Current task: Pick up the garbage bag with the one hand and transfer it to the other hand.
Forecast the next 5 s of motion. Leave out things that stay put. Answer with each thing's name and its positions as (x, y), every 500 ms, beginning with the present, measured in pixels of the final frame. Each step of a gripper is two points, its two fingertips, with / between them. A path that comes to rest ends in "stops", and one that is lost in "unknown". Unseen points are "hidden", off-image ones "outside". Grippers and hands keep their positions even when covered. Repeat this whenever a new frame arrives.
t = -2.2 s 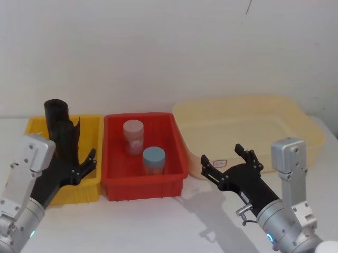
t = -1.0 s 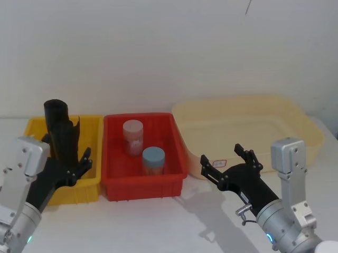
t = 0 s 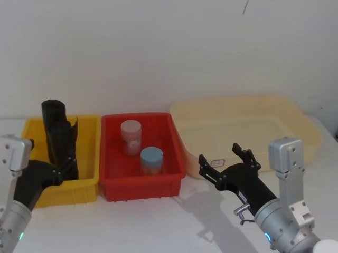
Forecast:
black garbage bag roll: (66, 153) (66, 153) (66, 153) (70, 139) (87, 107) (117, 86) (162, 91) (194, 101) (204, 108) (206, 110) (206, 111)
left gripper: (30, 141)/(72, 154) (38, 133)/(76, 144) (48, 129)/(76, 136) (53, 111)/(79, 117) (72, 77)/(98, 85) (105, 55)/(131, 64) (152, 59)/(176, 70) (185, 69)/(208, 80) (195, 75)/(218, 85) (197, 78)/(220, 88) (197, 78)/(220, 89)
right gripper: (202, 158)/(236, 147) (202, 158)/(236, 147) (202, 158)/(236, 147) (202, 158)/(236, 147) (202, 158)/(236, 147) (202, 158)/(236, 147) (203, 159)/(238, 148) (204, 159)/(238, 148) (203, 158)/(238, 147) (200, 154)/(234, 142) (192, 148)/(227, 136)

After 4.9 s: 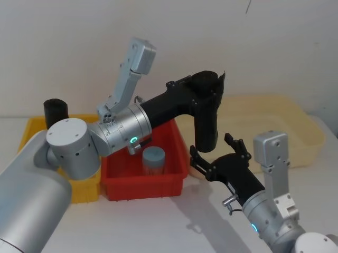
black garbage bag roll: (206, 111) (205, 111) (204, 110) (203, 110) (209, 108) (214, 105) (232, 112) (253, 122) (245, 130) (224, 136) (224, 136)
left gripper: (197, 78)/(220, 89) (196, 78)/(219, 89) (195, 78)/(218, 89) (194, 78)/(218, 89) (196, 77)/(220, 90) (197, 75)/(223, 91) (197, 75)/(224, 92) (197, 75)/(224, 92) (197, 75)/(224, 92) (197, 75)/(224, 92) (175, 76)/(204, 93)
right gripper: (193, 149)/(228, 137) (191, 142)/(223, 133) (190, 135)/(217, 129) (188, 129)/(212, 125) (193, 125)/(217, 122) (199, 122)/(222, 119) (218, 116)/(240, 113) (240, 109)/(261, 106) (242, 102)/(268, 97) (228, 100)/(261, 90) (210, 118)/(241, 107)

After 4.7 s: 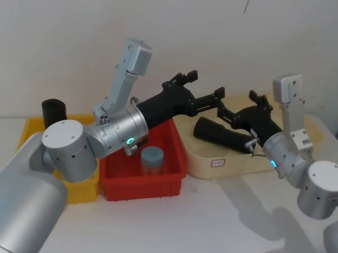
left gripper: (195, 75)/(222, 92) (161, 76)/(191, 94) (124, 78)/(157, 98) (101, 80)/(137, 100) (94, 81)/(131, 101) (91, 81)/(129, 102) (90, 81)/(127, 101) stops
right gripper: (220, 104)/(252, 94) (204, 127)/(234, 115) (188, 144)/(217, 129) (167, 155)/(196, 136) (152, 160)/(179, 140) (144, 160)/(171, 142) (144, 156)/(170, 141) (143, 158)/(168, 142) (142, 159)/(167, 143) (143, 156)/(164, 142) (144, 152)/(162, 141)

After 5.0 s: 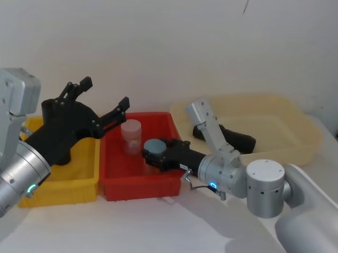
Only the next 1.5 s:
jar with blue lid: (154, 157) (175, 141) (196, 125) (218, 109)
right gripper: (144, 152)/(162, 141) (166, 135)/(184, 125) (187, 119)/(207, 109) (209, 102)/(229, 93)

